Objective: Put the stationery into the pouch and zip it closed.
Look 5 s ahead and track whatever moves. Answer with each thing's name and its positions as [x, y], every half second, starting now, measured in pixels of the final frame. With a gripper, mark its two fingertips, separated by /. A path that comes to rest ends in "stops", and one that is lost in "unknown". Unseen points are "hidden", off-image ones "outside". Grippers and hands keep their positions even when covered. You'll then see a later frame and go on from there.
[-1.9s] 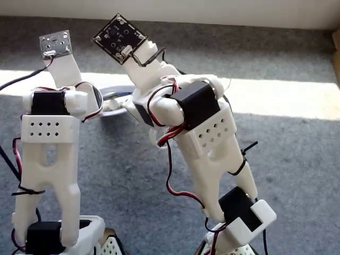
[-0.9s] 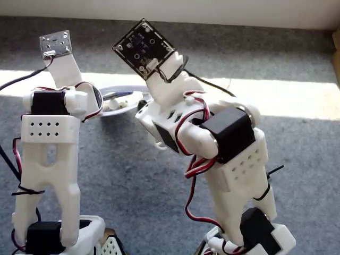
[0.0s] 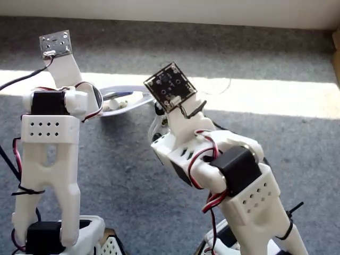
right gripper: [155, 134]/[178, 117] [152, 132]/[175, 113] [154, 117]/[177, 105] [151, 113]/[176, 103] [150, 112]/[176, 101] [150, 111]/[166, 103] [150, 111]/[163, 104] [149, 108]/[162, 100] [148, 106]/[162, 97] [149, 110]/[163, 102] [150, 111]/[163, 103]

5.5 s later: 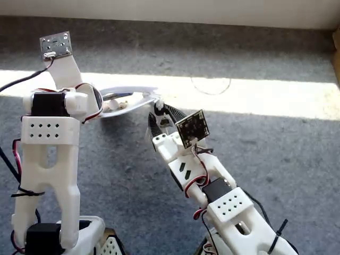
translucent zipper pouch: [122, 102] [122, 102] [122, 103] [125, 106] [130, 110] [138, 111] [153, 113] [173, 105] [181, 106] [172, 104] [146, 118]
blue pen: [117, 96] [117, 96] [117, 97] [120, 99] [126, 102] [134, 103] [151, 104] [172, 97] [178, 98] [172, 99] [146, 107]
white and orange pen: [122, 105] [122, 105] [122, 105] [123, 108] [126, 110] [132, 109] [147, 106] [166, 94] [173, 95] [167, 95] [141, 108]
white glue stick with green cap: [113, 105] [113, 105] [113, 105] [114, 107] [115, 108] hidden hidden hidden hidden hidden [154, 104]
beige pen: [106, 108] [106, 108] [106, 108] [107, 108] [108, 108] hidden hidden hidden hidden [173, 114] [163, 112]
left gripper: [95, 107]/[103, 104] [95, 107]/[103, 104] [95, 107]/[103, 104] [95, 107]/[105, 104] [97, 106]/[111, 105] [101, 104]/[122, 105] [118, 98]/[146, 105] [149, 101]/[184, 120] [157, 87]/[201, 106] [119, 81]/[176, 91] [62, 94]/[114, 95]
right gripper: [150, 112]/[163, 104] [149, 108]/[163, 100] [148, 109]/[159, 105] [154, 121]/[165, 117] [163, 140]/[172, 136] [166, 151]/[175, 145] [162, 161]/[172, 154] stops

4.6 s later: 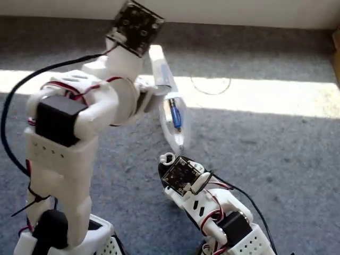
translucent zipper pouch: [170, 104] [145, 119] [140, 125] [138, 123] [151, 117] [167, 110] [186, 117] [206, 134] [217, 127] [232, 123] [232, 123]
blue pen: [171, 99] [145, 107] [139, 111] [140, 117] [153, 114] [169, 107] [190, 109] [211, 119] [216, 115] [226, 113] [226, 113]
white and orange pen: [165, 95] [140, 109] [136, 116] [137, 121] [148, 114] [163, 105] [184, 108] [210, 121] [215, 116] [225, 113] [225, 113]
white glue stick with green cap: hidden [153, 104] [147, 105] [147, 110] [156, 106] [166, 99] [181, 101] [199, 112] [202, 110] [208, 110] [208, 110]
beige pen: [173, 114] [162, 112] [157, 113] [156, 115] [163, 116] [171, 117] [180, 119] [189, 121] [195, 117] [205, 117] [205, 117]
left gripper: [112, 80]/[171, 88] [61, 98]/[112, 99] [58, 120]/[101, 122] [62, 142]/[98, 141] [84, 136]/[120, 135] [111, 123]/[147, 123] [135, 112]/[172, 115] [149, 107]/[186, 116] [147, 106]/[179, 125] [160, 118]/[192, 148] [174, 119]/[202, 149]
right gripper: [160, 163]/[171, 156] [160, 161]/[171, 154] [160, 158]/[172, 151] [157, 146]/[170, 140] [157, 151]/[170, 145] [159, 162]/[170, 155] [160, 168]/[172, 161] [168, 165]/[181, 157] [192, 149]/[208, 144] [212, 141]/[228, 138] [213, 141]/[229, 138]

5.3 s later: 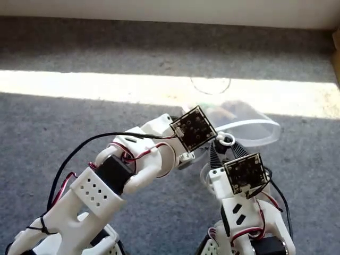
translucent zipper pouch: [233, 123] [233, 121] [234, 121] [231, 122] [232, 120] [230, 117] [229, 113] [227, 110] [217, 108] [209, 106] [207, 102]
blue pen: [226, 113] [227, 113] [227, 113] [225, 114] [225, 113] [221, 112] [218, 112] [216, 111] [207, 109] [201, 108] [200, 105]
white and orange pen: [225, 113] [225, 112] [225, 112] [224, 113] [224, 113] [220, 110] [217, 109] [215, 108] [207, 107] [201, 106] [201, 102]
white glue stick with green cap: [208, 110] [208, 110] [208, 110] [207, 111] [206, 110] [203, 111] [201, 111] [199, 112] hidden hidden hidden
beige pen: [205, 117] [205, 116] [205, 116] [203, 117] [202, 117] [201, 118] [199, 118] [197, 117] hidden hidden hidden
left gripper: [182, 120]/[207, 150] [191, 120]/[209, 147] [198, 118]/[209, 142] [201, 121]/[209, 139] [205, 125]/[208, 134] [209, 128]/[210, 133] [210, 126]/[211, 131] [209, 123]/[210, 128] [196, 122]/[199, 128] [188, 121]/[191, 127] [184, 118]/[189, 124]
right gripper: [213, 141]/[229, 138] [214, 139]/[230, 136] [214, 139]/[230, 136] [209, 141]/[225, 138] [208, 142]/[224, 138] [215, 139]/[231, 135] [223, 133]/[239, 131] [234, 126]/[248, 125] [249, 123]/[257, 123] [230, 132]/[246, 128] [194, 144]/[219, 132]

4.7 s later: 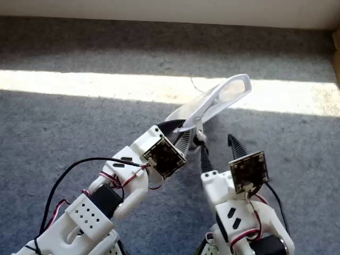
translucent zipper pouch: [208, 105] [206, 100] [204, 98] [203, 98] [205, 101] [207, 105] stops
white and orange pen: [200, 105] [201, 100] [200, 98] [200, 98] [200, 101] [200, 105] [200, 106] stops
left gripper: [186, 120]/[191, 126] [182, 117]/[187, 123] [178, 115]/[183, 121] [177, 115]/[183, 121] [181, 117]/[186, 123] [185, 120]/[189, 126] [187, 120]/[191, 127] [190, 121]/[193, 128] [190, 122]/[194, 129] [187, 118]/[196, 130] [188, 118]/[196, 128]
right gripper: [203, 144]/[229, 134] [189, 144]/[213, 130] [186, 138]/[208, 124] [185, 137]/[199, 125] [199, 128]/[212, 120] [216, 117]/[229, 112] [223, 114]/[236, 110] [229, 111]/[243, 109] [233, 109]/[246, 107] [223, 110]/[237, 107] [222, 110]/[236, 107]

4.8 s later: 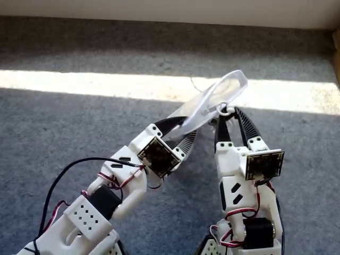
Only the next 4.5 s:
translucent zipper pouch: [206, 105] [205, 107] [205, 112] [202, 119] [202, 121] [200, 120] [201, 120] [202, 122] [206, 126] [208, 127]
blue pen: [198, 108] [197, 109] [196, 114] [192, 121] [192, 124] [191, 124] [191, 125] [191, 126] [195, 130] [196, 131]
white and orange pen: [199, 106] [197, 107] [197, 112] [193, 119] [192, 123] [191, 122] [191, 123] [192, 125] [196, 128] [197, 130]
left gripper: [188, 117]/[197, 129] [189, 120]/[194, 127] [191, 125]/[195, 133] [188, 129]/[192, 137] [184, 129]/[189, 136] [179, 125]/[185, 133] [177, 124]/[184, 132] [177, 123]/[183, 131] [181, 125]/[187, 132] [182, 125]/[188, 133]
right gripper: [222, 110]/[236, 107] [223, 110]/[237, 107] [235, 107]/[249, 104] [246, 109]/[261, 105] [251, 109]/[267, 106] [251, 109]/[267, 106] [258, 110]/[274, 107] [266, 111]/[283, 109] [279, 112]/[297, 112] [283, 113]/[301, 114]

